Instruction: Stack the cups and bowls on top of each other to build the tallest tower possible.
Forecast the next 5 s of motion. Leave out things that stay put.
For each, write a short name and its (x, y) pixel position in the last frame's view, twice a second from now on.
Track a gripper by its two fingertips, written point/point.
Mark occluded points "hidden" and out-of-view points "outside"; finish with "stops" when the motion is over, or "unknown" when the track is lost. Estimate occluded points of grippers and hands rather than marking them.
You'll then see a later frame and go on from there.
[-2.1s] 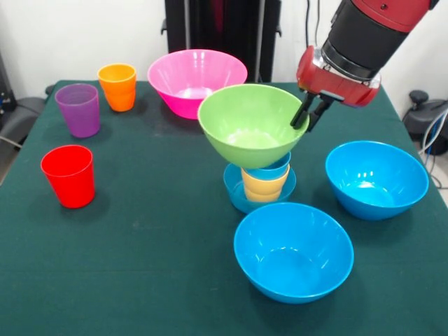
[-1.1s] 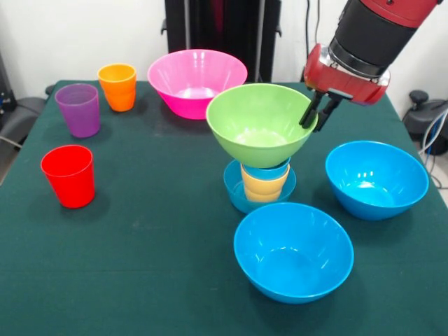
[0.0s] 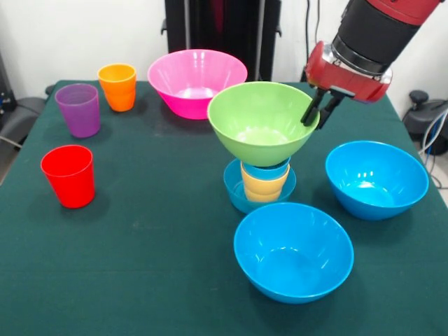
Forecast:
gripper: (314, 127)/(314, 127) (323, 122)/(323, 122) (316, 123)/(316, 123) (317, 126)/(317, 126) stops

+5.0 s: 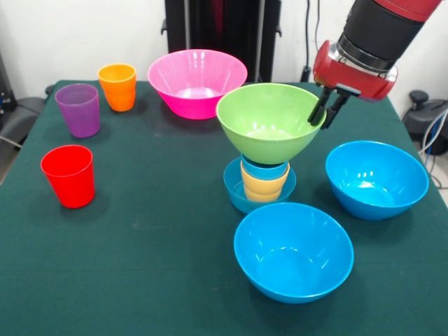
green bowl: (271, 122) (270, 122) (269, 121) (267, 121) (268, 124) (269, 128) stops
gripper: (321, 127)/(321, 127) (320, 127)/(320, 127) (317, 126)/(317, 126) (316, 126)/(316, 126) (317, 129)/(317, 129) (320, 135)/(320, 135) (320, 135)/(320, 135) (340, 143)/(313, 133) (342, 136)/(315, 126) (341, 119)/(313, 107) (315, 91)/(287, 75)

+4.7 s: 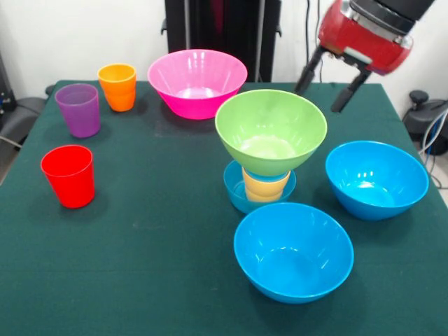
gripper: (334, 111)/(307, 98) (307, 85)/(278, 69) (260, 75)/(231, 57) (169, 81)/(140, 65) (99, 99)/(75, 85) (131, 120)/(106, 109) (160, 127)/(133, 117) (164, 131)/(136, 122) (159, 140)/(130, 132) (136, 151)/(107, 143) (125, 155)/(97, 147)

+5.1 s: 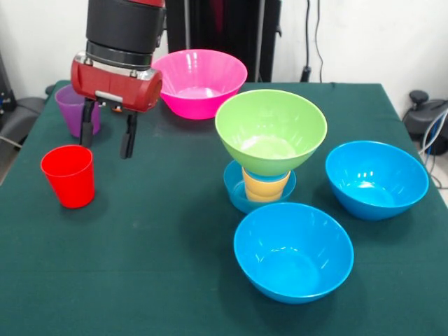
red cup: (69, 176) (69, 176) (69, 176) (69, 176) (69, 176) (69, 176) (70, 175) (75, 169) (70, 161) (67, 158) (63, 136)
gripper: (123, 156)/(94, 148) (117, 168)/(89, 161) (126, 183)/(99, 176) (135, 188)/(109, 181) (130, 185)/(104, 178) (107, 170)/(80, 162) (98, 169)/(74, 160) (111, 174)/(89, 167) (93, 169)/(93, 169) (90, 167)/(90, 167) (84, 154)/(84, 154)

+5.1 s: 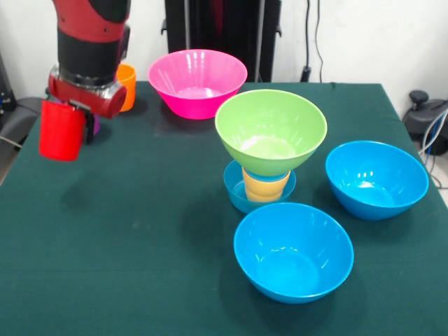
red cup: (62, 131) (89, 93) (123, 64) (146, 45) (164, 17) (193, 3) (230, 1) (257, 15) (268, 50) (270, 80) (266, 93)
gripper: (84, 147)/(84, 147) (113, 102)/(113, 102) (152, 69)/(152, 69) (180, 53)/(180, 53) (196, 15)/(196, 15) outside outside (294, 15)/(294, 15) (303, 54)/(303, 54) (301, 88)/(301, 88) (296, 97)/(296, 97)

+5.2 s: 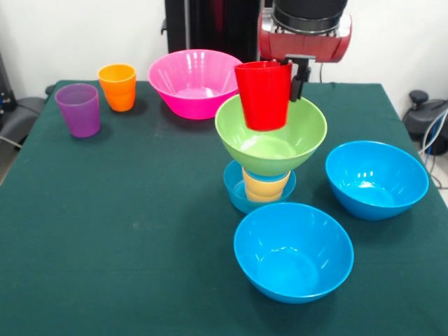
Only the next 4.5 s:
green bowl: (271, 131) (271, 131) (271, 131) (271, 131) (271, 131) (271, 131) (268, 129) (264, 127) stops
red cup: (264, 95) (249, 98) (245, 99) (262, 96) (277, 102) (280, 119) (275, 120) (268, 116) (265, 116) (259, 106)
gripper: (293, 99)/(293, 99) (275, 105)/(275, 105) (269, 105)/(269, 105) (290, 99)/(290, 99) (302, 103)/(302, 103) (308, 127)/(308, 127) (300, 125)/(300, 125) (290, 123)/(290, 123) (289, 123)/(289, 123) (283, 113)/(283, 113)

